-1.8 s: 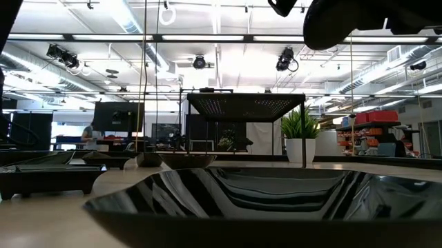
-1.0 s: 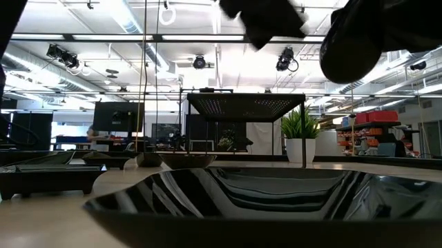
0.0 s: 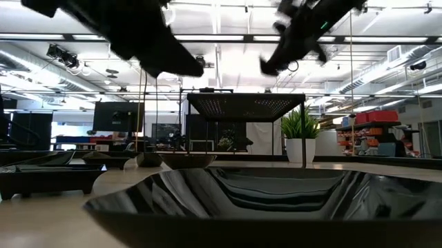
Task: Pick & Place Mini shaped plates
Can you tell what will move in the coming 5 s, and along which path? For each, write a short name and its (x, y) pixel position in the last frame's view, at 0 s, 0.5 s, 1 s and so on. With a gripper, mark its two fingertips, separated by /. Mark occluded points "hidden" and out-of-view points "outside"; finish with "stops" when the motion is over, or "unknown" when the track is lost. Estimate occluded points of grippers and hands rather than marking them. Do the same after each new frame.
robot's left gripper: (204, 71)/(202, 68) (208, 65)/(208, 62) (209, 64)/(208, 61) (209, 63)/(209, 60) (210, 63)/(209, 60) (212, 59)/(212, 55) (214, 59)/(214, 56) (219, 61)/(219, 58) (220, 58)/(220, 54) stops
robot's right gripper: (267, 68)/(267, 68) (261, 103)/(261, 103) (261, 102)/(261, 101) (261, 103)/(260, 100) (270, 99)/(269, 97) (269, 107)/(269, 107) (260, 94)/(260, 94) (247, 101)/(247, 101) (252, 105)/(252, 105) (257, 108)/(257, 108) (265, 89)/(265, 89)

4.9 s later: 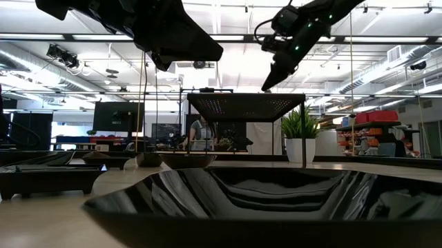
black shell-shaped mini plate: (188, 162) (188, 162) (188, 162) (188, 162) (188, 162) (188, 162) (188, 162) (199, 154) (227, 135) (243, 114) (243, 91)
robot's left gripper: (221, 56)/(221, 52) (221, 56)/(221, 52) (221, 55)/(221, 52) (220, 55)/(221, 51) (215, 36)/(216, 33) (207, 40)/(209, 35) (209, 131)/(225, 121) (204, 161)/(214, 158) (213, 153)/(214, 153) (266, 32)/(266, 32) (247, 35)/(247, 35)
robot's right gripper: (262, 90)/(262, 90) (268, 104)/(268, 104) (274, 107)/(274, 107) (278, 92)/(278, 92) (298, 42)/(298, 42) (338, 62)/(338, 62) (336, 70)/(336, 70) stops

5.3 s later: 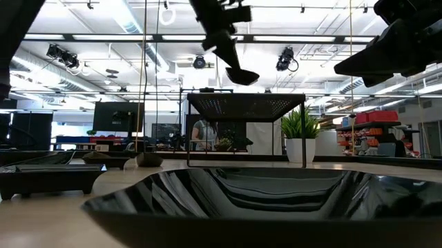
robot's left gripper: (239, 69)/(239, 69) (238, 84)/(238, 84) (236, 96)/(237, 96) (241, 91)/(244, 91) (221, 91)/(222, 91) (219, 102)/(220, 102) (215, 92)/(216, 92) (186, 62)/(186, 63) (68, 12)/(68, 12) outside (66, 106)/(41, 105)

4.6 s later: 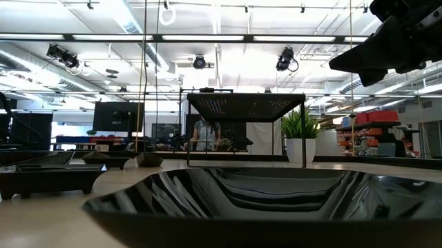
black rectangular footed mini plate: (48, 181) (48, 181) (48, 181) (120, 126) (209, 57) (256, 34) (244, 74) (242, 82) (241, 91) stops
robot's left gripper: outside (70, 116)/(51, 118) (67, 170)/(54, 183) (66, 186)/(63, 189) (170, 15)/(170, 15) (271, 35)/(271, 35) (248, 71)/(248, 71) (249, 78)/(249, 79) (245, 89)/(245, 89) (246, 89)/(246, 89) (249, 81)/(251, 82)
robot's right gripper: (331, 64)/(331, 65) (331, 65)/(331, 65) (331, 65)/(331, 66) (331, 66)/(331, 66) (330, 66)/(330, 67) (326, 67)/(326, 68) (323, 67)/(323, 68) stops

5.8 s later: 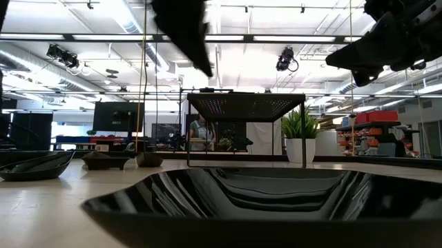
black teardrop mini plate: (36, 167) (36, 167) (36, 167) (38, 167) (59, 166) (87, 166) (87, 166) (90, 165) (96, 165) (100, 160) (145, 114)
robot's left gripper: (209, 76)/(207, 74) (95, 89)/(93, 87) outside (2, 146)/(2, 146) (49, 168)/(49, 168) (115, 98)/(114, 97) (48, 124)/(22, 130) (81, 156)/(71, 161) (91, 162)/(76, 169) (86, 164)/(81, 166) (141, 104)/(140, 104)
robot's right gripper: (327, 61)/(327, 61) (326, 56)/(325, 57) (321, 58)/(321, 59) (321, 59)/(321, 59) (321, 58)/(321, 59) (321, 58)/(321, 59) (321, 58)/(321, 59) (321, 58)/(321, 59) (321, 58)/(321, 59) (321, 58)/(321, 59) (330, 28)/(330, 29)

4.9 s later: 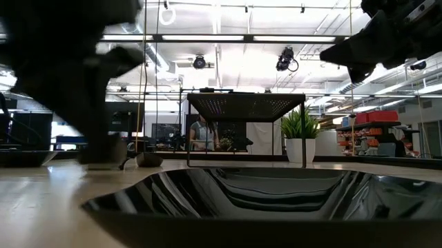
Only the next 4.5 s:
black teardrop mini plate: (102, 152) (246, 30) (300, 4) (308, 1) (310, 2) (316, 3) (304, 21) (292, 38) (268, 78) (263, 93)
robot's left gripper: (106, 144)/(106, 145) outside outside outside outside outside outside (231, 75)/(227, 66) (243, 72)/(245, 63) (246, 67)/(247, 58)
robot's right gripper: (322, 56)/(321, 56) outside outside outside outside outside outside (291, 31)/(290, 31) (259, 80)/(258, 80) (262, 97)/(261, 96)

